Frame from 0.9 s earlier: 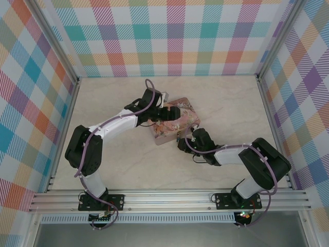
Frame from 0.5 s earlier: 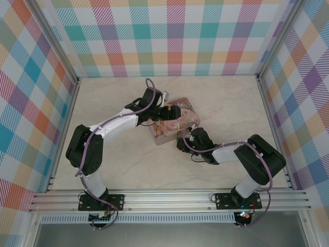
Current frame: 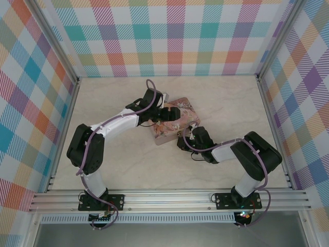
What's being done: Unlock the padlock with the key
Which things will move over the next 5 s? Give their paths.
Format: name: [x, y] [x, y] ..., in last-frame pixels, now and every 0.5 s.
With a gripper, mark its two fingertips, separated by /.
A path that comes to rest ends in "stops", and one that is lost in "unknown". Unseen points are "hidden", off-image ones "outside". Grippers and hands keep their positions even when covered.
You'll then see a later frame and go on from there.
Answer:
pink illustrated tin box: [174, 120] [175, 120] [173, 118] [172, 117] [167, 117] [161, 117] [155, 117] stops
small blue padlock with key: [180, 136] [180, 136] [182, 134] [183, 130] [185, 131] [188, 135] [190, 138] [182, 157] stops
robot's left gripper: [166, 117]/[178, 115] [164, 120]/[177, 118] [163, 120]/[176, 119] [164, 120]/[176, 119] [162, 121]/[175, 120] [155, 119]/[167, 118] [143, 116]/[157, 113] [133, 115]/[148, 111] [127, 120]/[143, 116] [122, 134]/[137, 131] [108, 136]/[125, 130]
robot's right gripper: [178, 141]/[180, 142] [180, 140]/[180, 140] [182, 136]/[182, 136] [183, 131]/[184, 131] [187, 129]/[187, 129] [193, 125]/[193, 126] [189, 143]/[189, 143] [182, 160]/[182, 160] [182, 153]/[188, 155] [194, 140]/[209, 142] [224, 131]/[242, 134]

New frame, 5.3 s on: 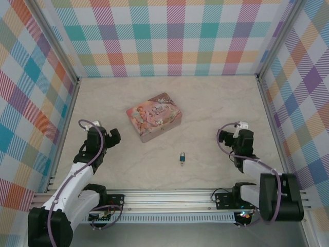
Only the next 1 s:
robot's left gripper: [96, 139]/[113, 132] [97, 136]/[115, 132] [106, 125]/[123, 124]
robot's right gripper: [222, 130]/[239, 133] [219, 119]/[235, 120] [218, 117]/[235, 117]

